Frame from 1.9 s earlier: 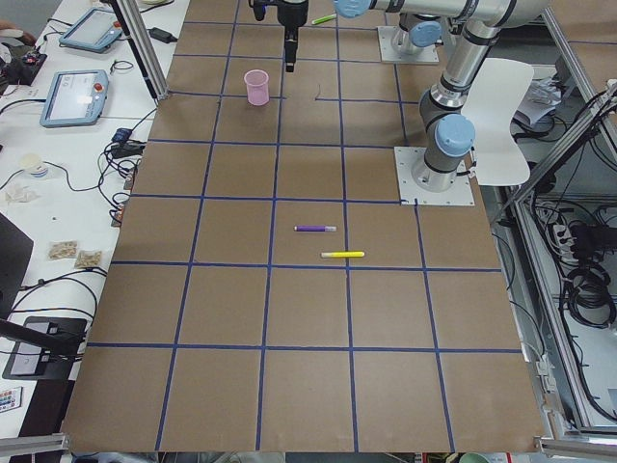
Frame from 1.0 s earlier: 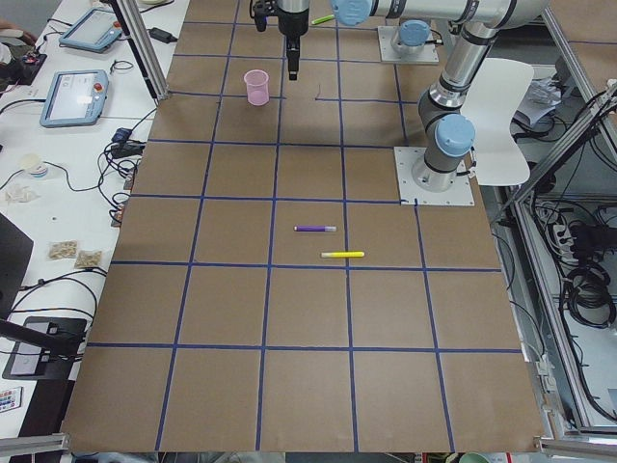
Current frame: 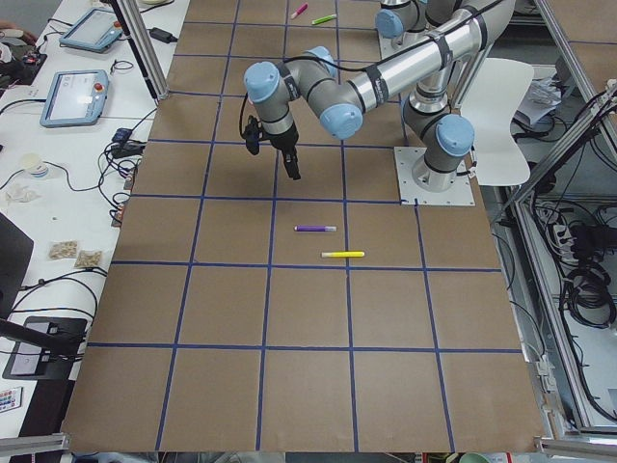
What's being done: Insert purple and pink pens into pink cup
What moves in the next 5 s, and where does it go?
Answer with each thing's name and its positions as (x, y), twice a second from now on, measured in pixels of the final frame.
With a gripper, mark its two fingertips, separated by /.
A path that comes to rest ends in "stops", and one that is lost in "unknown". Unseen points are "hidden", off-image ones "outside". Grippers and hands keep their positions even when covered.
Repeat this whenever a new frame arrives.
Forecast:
purple pen: (315, 229) (315, 229) (315, 229) (315, 229) (315, 229) (315, 229) (315, 228) (314, 227) (312, 226) (309, 224) (305, 219)
robot's left gripper: (297, 181)/(294, 158) (295, 219)/(296, 195) (301, 235)/(302, 210) (301, 237)/(302, 214) (303, 238)/(303, 216) (304, 236)/(303, 215) (303, 232)/(303, 223) (303, 230)/(303, 226) (299, 229)/(299, 224) (297, 227)/(297, 223) (292, 220)/(293, 215)
robot's right gripper: outside outside (307, 3)/(292, 0) (311, 7)/(296, 5) (309, 9)/(299, 7) (308, 10)/(300, 9) (307, 10)/(301, 9) (305, 9)/(302, 8) outside outside outside

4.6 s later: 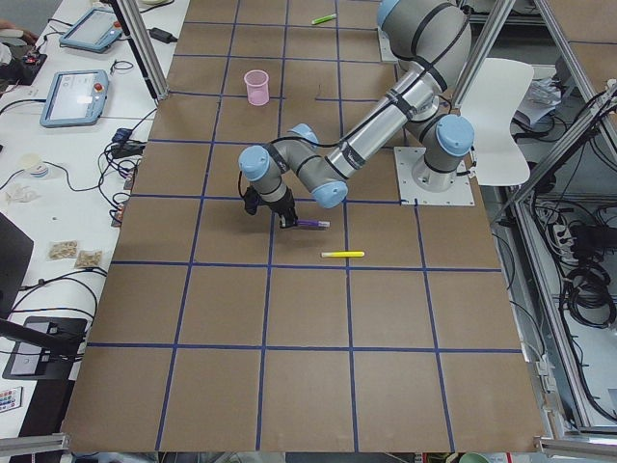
purple pen: (308, 223) (304, 217) (299, 211) (294, 205) (290, 200) (288, 196) (272, 165) (253, 128) (237, 92) (245, 68) (246, 70)
pink pen: hidden hidden (263, 40) (265, 52) (263, 61) (260, 73) (258, 79) (257, 84) stops
robot's left gripper: (296, 225)/(296, 221) (291, 217)/(292, 213) (285, 213)/(286, 208) (280, 206)/(280, 202) (274, 197)/(275, 192) (273, 194)/(273, 190) (263, 186)/(264, 181) (235, 142)/(237, 138) (223, 86)/(225, 82) (232, 65)/(232, 61) (239, 63)/(240, 59)
robot's right gripper: outside (285, 1)/outside (272, 27)/(268, 25) (274, 42)/(270, 41) (270, 47)/(266, 45) (267, 51)/(262, 49) (271, 44)/(254, 34) (271, 3)/outside outside outside outside

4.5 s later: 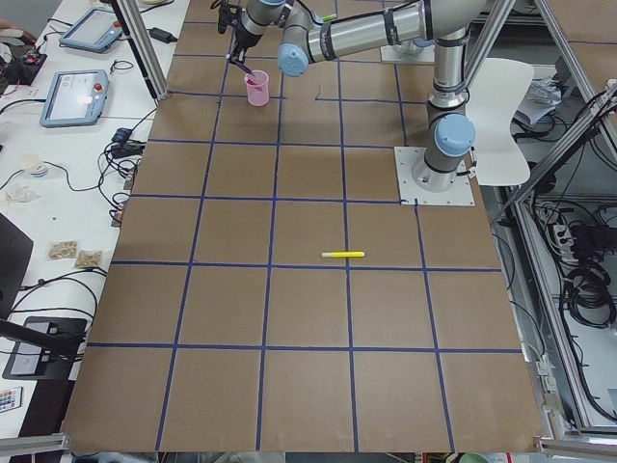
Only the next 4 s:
purple pen: (245, 68) (246, 70) (247, 71) (249, 73) (252, 77) (255, 80) stops
robot's left gripper: (232, 65)/(232, 61) (239, 63)/(240, 59) (237, 62)/(238, 59) (238, 65)/(239, 62) (243, 70)/(244, 67) (242, 70)/(245, 62) (234, 63)/(240, 46) (254, 78)/(260, 60) (285, 75)/(286, 56)

